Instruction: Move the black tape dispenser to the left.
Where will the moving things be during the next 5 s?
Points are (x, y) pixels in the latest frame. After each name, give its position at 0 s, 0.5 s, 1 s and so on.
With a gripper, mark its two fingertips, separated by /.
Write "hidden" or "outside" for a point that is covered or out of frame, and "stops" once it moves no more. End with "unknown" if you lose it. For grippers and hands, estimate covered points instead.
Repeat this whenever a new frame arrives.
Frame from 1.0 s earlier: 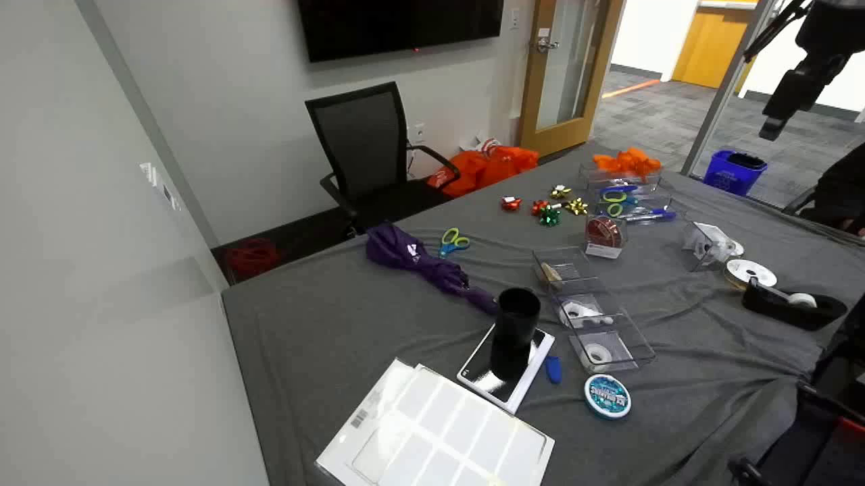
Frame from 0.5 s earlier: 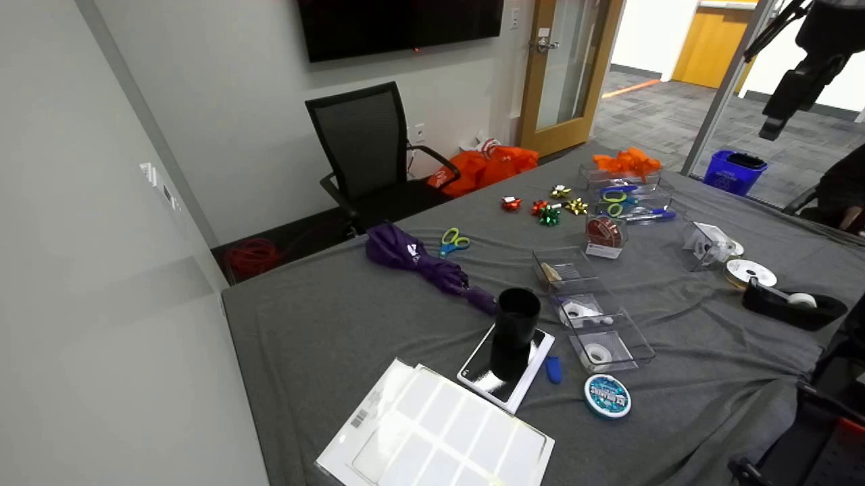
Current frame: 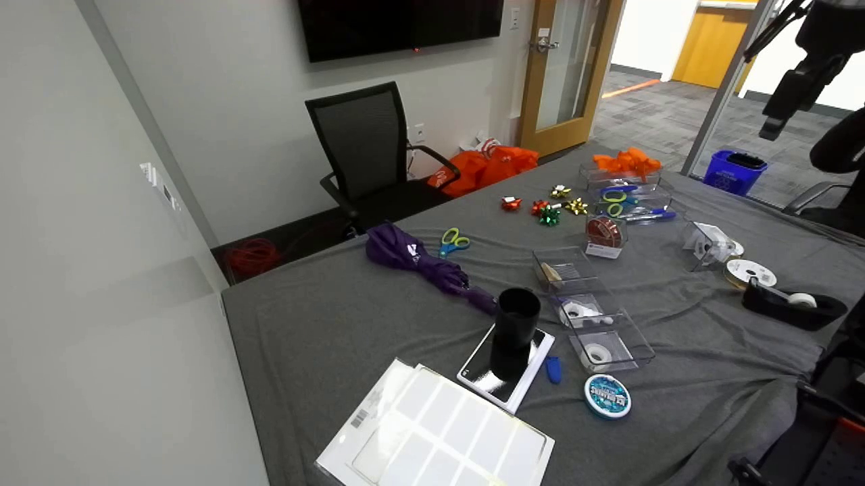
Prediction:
gripper: (798, 106)/(769, 133) (792, 118)/(764, 144) (785, 170)/(770, 196) (796, 211)/(805, 238) (803, 212)/(819, 239) (806, 219)/(822, 246) (805, 251)/(821, 278) (797, 276)/(815, 301) (788, 292)/(807, 315) stops

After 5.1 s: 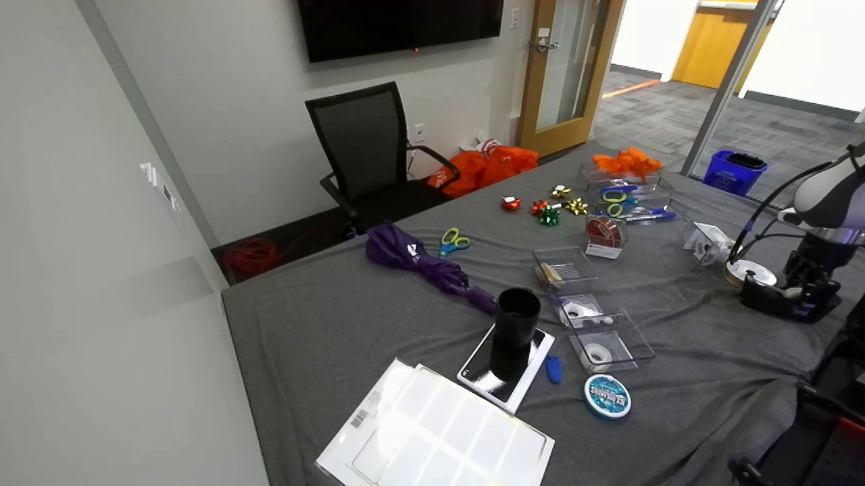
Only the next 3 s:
black tape dispenser: (788, 298) (755, 285) (722, 271) (690, 258) (681, 270) (677, 282) (674, 288)
gripper: (787, 296)/(799, 312) (754, 279)/(761, 293) (714, 253)/(709, 265) (698, 260)/(681, 267) (693, 273)/(672, 278) (687, 287)/(664, 291) (699, 275)/(668, 285)

